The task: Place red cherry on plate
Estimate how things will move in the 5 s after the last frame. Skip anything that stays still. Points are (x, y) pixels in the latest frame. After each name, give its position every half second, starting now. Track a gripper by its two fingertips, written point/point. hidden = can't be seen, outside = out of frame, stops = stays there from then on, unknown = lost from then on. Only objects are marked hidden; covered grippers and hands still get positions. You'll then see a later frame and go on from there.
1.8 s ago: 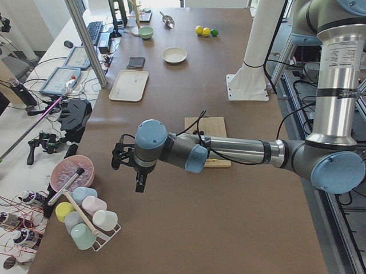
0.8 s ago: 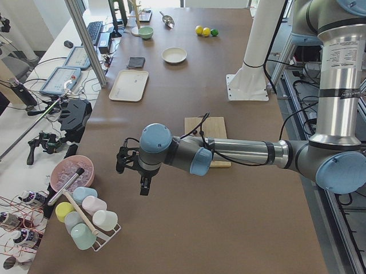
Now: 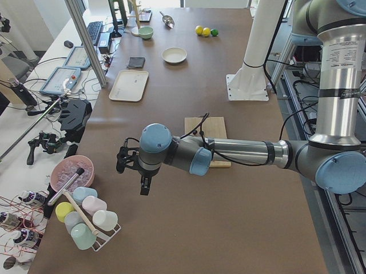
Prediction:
robot's right gripper: (179, 0)/outside (179, 0)/outside (178, 0)/outside (174, 5)/(173, 1) (168, 20)/(168, 16) (168, 35)/(168, 30) (172, 47)/(172, 42) (173, 51)/(173, 46) (173, 51)/(173, 49) (171, 49)/(171, 48) (166, 46)/(166, 46)

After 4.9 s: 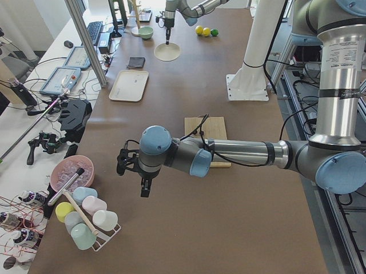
cream round plate: (167, 52) (171, 63) (175, 75) (178, 83) stops
robot's left gripper: (144, 192)/(147, 171) (145, 193)/(148, 172) (146, 195)/(148, 174) (145, 194)/(148, 173) (148, 164)/(154, 146) (153, 132)/(159, 116) (163, 123)/(169, 111) (175, 130)/(179, 119) (188, 132)/(191, 120) (192, 133)/(194, 125) (196, 130)/(196, 129)
robot's right gripper: (167, 45)/(167, 45) (167, 56)/(167, 56) (174, 70)/(175, 70) (179, 75)/(179, 75) (179, 76)/(180, 75) (176, 71)/(178, 68) (171, 64)/(174, 61) (170, 62)/(173, 59) (167, 58)/(170, 55) (162, 48)/(165, 45) (162, 43)/(165, 40)

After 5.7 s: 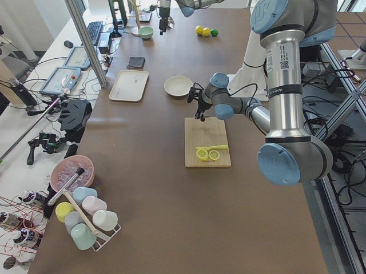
pair of dark red cherries: (200, 118) (195, 98) (188, 79) (184, 83) (181, 86) stops
robot's left gripper: (196, 117)/(196, 116) (191, 88)/(191, 88) (185, 77)/(185, 77) (179, 79)/(179, 79) (178, 83)/(178, 81) (168, 80)/(173, 72) (142, 90)/(149, 81) (128, 122)/(135, 110) (129, 165)/(136, 148) (139, 180)/(144, 160) (142, 183)/(147, 163)
robot's right gripper: (161, 36)/(164, 33) (161, 28)/(163, 24) (167, 20)/(168, 16) (173, 15)/(173, 10) (174, 13)/(174, 9) (176, 12)/(176, 7) (178, 10)/(178, 6) (180, 10)/(180, 5) (183, 7)/(183, 2) (181, 4)/outside (178, 1)/outside

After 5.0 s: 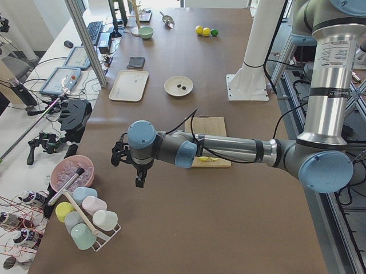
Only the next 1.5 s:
robot's left gripper: (143, 184)/(148, 164) (150, 192)/(153, 171) stops

